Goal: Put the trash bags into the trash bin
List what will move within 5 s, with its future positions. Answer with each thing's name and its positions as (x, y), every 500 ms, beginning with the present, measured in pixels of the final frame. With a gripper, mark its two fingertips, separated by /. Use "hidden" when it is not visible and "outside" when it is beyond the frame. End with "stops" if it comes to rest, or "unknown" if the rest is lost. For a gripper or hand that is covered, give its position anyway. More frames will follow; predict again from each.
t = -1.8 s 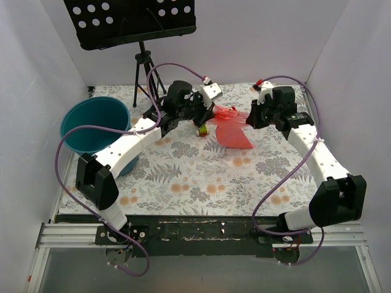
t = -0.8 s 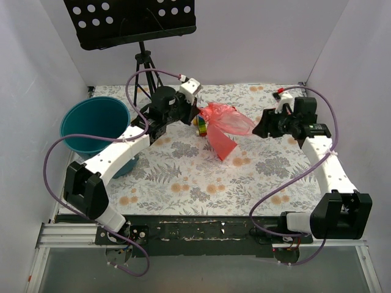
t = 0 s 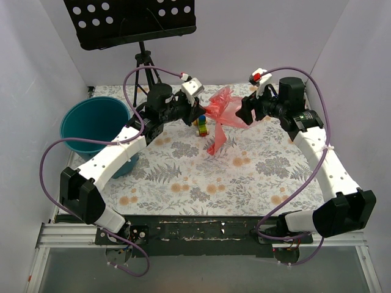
translucent red trash bag: (225, 115) (224, 119) (228, 118) (232, 124) (234, 130) (224, 129) (220, 129) (224, 128) (227, 125) (224, 123) (222, 120)
robot's left gripper: (206, 110)/(206, 111) (206, 110)/(207, 111) (197, 108)/(198, 109) (198, 107)/(206, 116) (212, 116)/(213, 117) (202, 105)/(203, 105) (203, 105)/(204, 105) (192, 102)/(193, 102) (195, 102)/(196, 102) (197, 94)/(198, 94) (199, 91)/(199, 91)
robot's right gripper: (236, 113)/(248, 102) (224, 116)/(232, 104) (260, 99)/(260, 99) (252, 105)/(252, 105) (254, 113)/(254, 113) (236, 124)/(249, 113) (228, 121)/(239, 111) (270, 118)/(270, 118) (240, 117)/(250, 109) (216, 123)/(227, 110) (233, 117)/(248, 108)

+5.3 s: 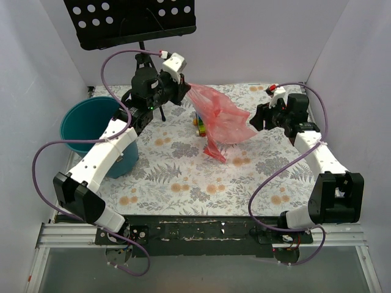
translucent red trash bag: (220, 118) (205, 120) (209, 123) (212, 121) (215, 122) (251, 69) (286, 19) (275, 37) (264, 56) (294, 35) (270, 103)
robot's left gripper: (189, 86)/(190, 86) (194, 88)/(195, 89) (204, 92)/(204, 93) (191, 75)/(192, 77) (195, 105)/(196, 105) (212, 104)/(213, 104) (242, 21)/(243, 22) (205, 182)/(205, 183) (215, 89)/(215, 90) (252, 1)/(253, 2) (224, 99)/(224, 100)
robot's right gripper: (250, 121)/(260, 117) (235, 124)/(245, 116) (223, 122)/(232, 112) (231, 116)/(234, 114) (243, 113)/(243, 113) (268, 120)/(268, 120) (333, 1)/(333, 1) (260, 169)/(260, 169) (266, 113)/(266, 113) (340, 16)/(340, 16) (281, 119)/(281, 119)

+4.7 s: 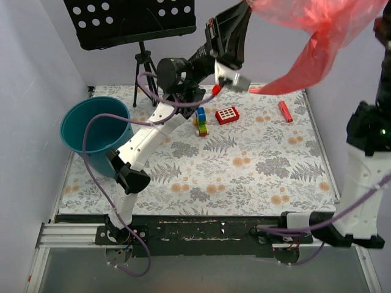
translucent red trash bag: (318, 24) (239, 153) (239, 156) (254, 105) (270, 53) (240, 176) (237, 163) (260, 33) (250, 70) (238, 114) (229, 152)
robot's left gripper: outside (210, 156)/(210, 157) (213, 131)/(214, 131) (217, 88)/(218, 89) (232, 17)/(233, 18) (208, 171)/(208, 172) (209, 141)/(210, 142) (227, 24)/(228, 25) (219, 136)/(218, 137) (194, 172)/(194, 173) (211, 122)/(211, 122)
robot's right gripper: outside (268, 161)/(268, 161) (273, 141)/(273, 141) (289, 79)/(289, 79) (345, 22)/(345, 22) (268, 164)/(268, 164) (269, 149)/(269, 149) (302, 16)/(302, 16) (256, 145)/(256, 145) (255, 171)/(255, 171) (266, 125)/(266, 125)

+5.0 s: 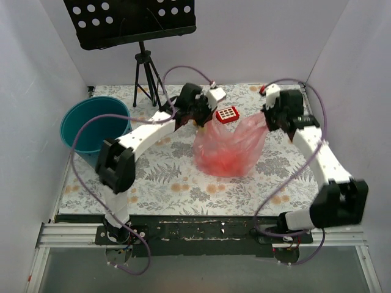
translucent red trash bag: (230, 148) (247, 113) (260, 89) (257, 113) (255, 136) (254, 151) (254, 152) (256, 154) (260, 150) (273, 134) (282, 116)
teal plastic trash bin: (100, 135) (100, 135) (100, 135) (100, 135) (100, 135) (100, 135) (100, 135) (100, 135) (118, 138) (153, 141) (194, 147)
robot's left gripper: (212, 118)/(213, 119) (237, 12)/(238, 13) (201, 157)/(201, 158) (186, 161)/(180, 183) (136, 102)/(156, 127) (116, 137)/(137, 150) (124, 136)/(134, 141) (119, 132)/(133, 140) (133, 143)/(134, 144) (161, 141)/(162, 142) (212, 156)/(213, 157)
robot's right gripper: (268, 121)/(268, 121) outside (263, 165)/(263, 165) (269, 159)/(269, 159) (282, 114)/(282, 114) (284, 108)/(284, 108) (281, 112)/(281, 112) (280, 114)/(280, 114) (280, 112)/(280, 112) (293, 80)/(293, 80) (305, 43)/(305, 43)

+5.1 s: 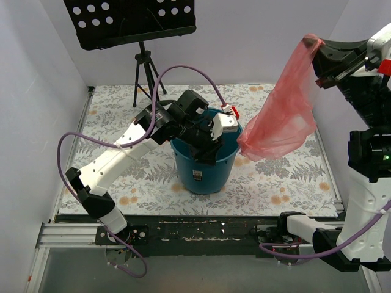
translucent red trash bag: (282, 113) (279, 92) (255, 96) (230, 109) (205, 104) (195, 110) (203, 118) (214, 127) (215, 133) (216, 139) (218, 144)
robot's left gripper: (214, 156)/(216, 164) (189, 122)/(196, 149) (158, 102)/(174, 129) (159, 99)/(173, 125) (174, 121)/(182, 149) (196, 139)/(197, 141) (182, 135)/(186, 149) (181, 119)/(188, 138) (195, 109)/(204, 132) (191, 125)/(191, 127) (184, 131)/(186, 151)
robot's right gripper: (305, 34)/(305, 34) outside (252, 26)/(252, 26) (188, 57)/(188, 57) (168, 38)/(168, 38) (185, 51)/(185, 51) (222, 59)/(222, 59) (208, 96)/(208, 96) (215, 123)/(215, 123) (224, 144)/(224, 144) (228, 156)/(228, 156)

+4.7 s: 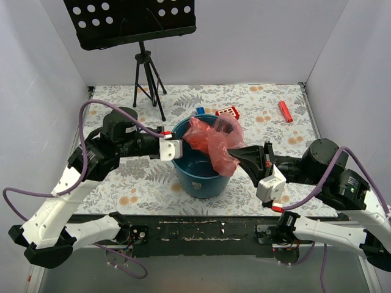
translucent red trash bag: (216, 142) (219, 147) (215, 153) (198, 160) (196, 161) (195, 160) (197, 158) (199, 154) (199, 151) (208, 148) (213, 147)
robot's left gripper: (183, 141)/(183, 142) (198, 128)/(199, 143) (185, 143)/(185, 144) (170, 180)/(169, 182) (169, 175)/(168, 177) (176, 137)/(176, 138) (175, 123)/(175, 124) (194, 120)/(194, 121) (197, 111)/(197, 112) (199, 115)/(200, 116) (193, 123)/(198, 128)
robot's right gripper: (225, 152)/(225, 152) (227, 156)/(227, 156) (237, 175)/(237, 175) (235, 193)/(235, 193) (249, 204)/(243, 197) (225, 158)/(227, 142) (227, 129)/(232, 115) (235, 157)/(234, 142) (229, 160)/(226, 146) (222, 144)/(222, 144) (230, 137)/(230, 137)

